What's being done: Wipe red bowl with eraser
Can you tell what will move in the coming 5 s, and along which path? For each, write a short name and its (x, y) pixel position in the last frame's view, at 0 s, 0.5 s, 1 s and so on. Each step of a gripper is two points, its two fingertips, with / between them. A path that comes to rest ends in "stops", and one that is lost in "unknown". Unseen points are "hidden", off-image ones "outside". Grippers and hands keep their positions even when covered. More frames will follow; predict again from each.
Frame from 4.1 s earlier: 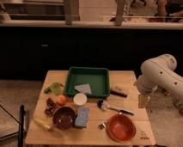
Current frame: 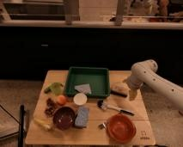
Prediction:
robot's right gripper: (130, 99)/(124, 83) (130, 99)/(124, 83) (130, 99)/(124, 83) (129, 99)/(124, 83) (129, 98)/(124, 83) (129, 98)/(125, 83) (130, 99)/(125, 83) (128, 98)/(125, 83) (125, 98)/(123, 82) (122, 97)/(122, 83) (120, 97)/(120, 83)

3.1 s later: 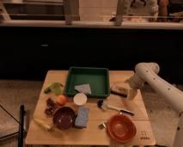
eraser with black felt: (119, 91) (119, 91) (119, 91) (119, 91) (120, 91) (121, 91) (122, 92) (122, 95) (123, 97) (124, 100) (125, 102)
robot's right gripper: (130, 99)/(126, 83) (128, 98)/(124, 83) (125, 98)/(123, 82) (122, 97)/(121, 83) (119, 96)/(119, 85) (119, 92)/(119, 90) (121, 91)/(121, 89) (121, 89)/(121, 87) (123, 88)/(123, 86) (128, 93)/(128, 90) (131, 95)/(131, 92)

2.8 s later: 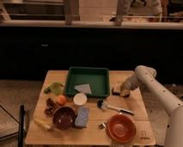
eraser with black felt: (121, 92) (122, 94) (123, 96) (124, 99) (124, 101) (125, 104) (126, 106) (127, 109) (128, 111) (128, 113) (129, 116)
robot's right gripper: (121, 92)/(121, 90) (121, 90)/(121, 88) (123, 89)/(122, 87) (127, 91)/(126, 88) (130, 93)/(130, 91) (131, 97)/(130, 94) (129, 100)/(129, 97) (129, 103)/(129, 100) (129, 106)/(128, 103) (130, 110)/(129, 107) (129, 116)/(128, 113)

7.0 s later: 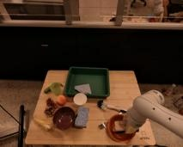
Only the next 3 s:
eraser with black felt: (126, 127) (128, 127) (129, 126) (128, 121) (124, 120) (120, 127) (122, 133)
robot's right gripper: (127, 130)/(125, 121) (127, 129)/(125, 122) (129, 125)/(129, 124) (128, 120)/(128, 118) (123, 118)/(122, 117) (119, 126)/(119, 124) (123, 131)/(122, 129)

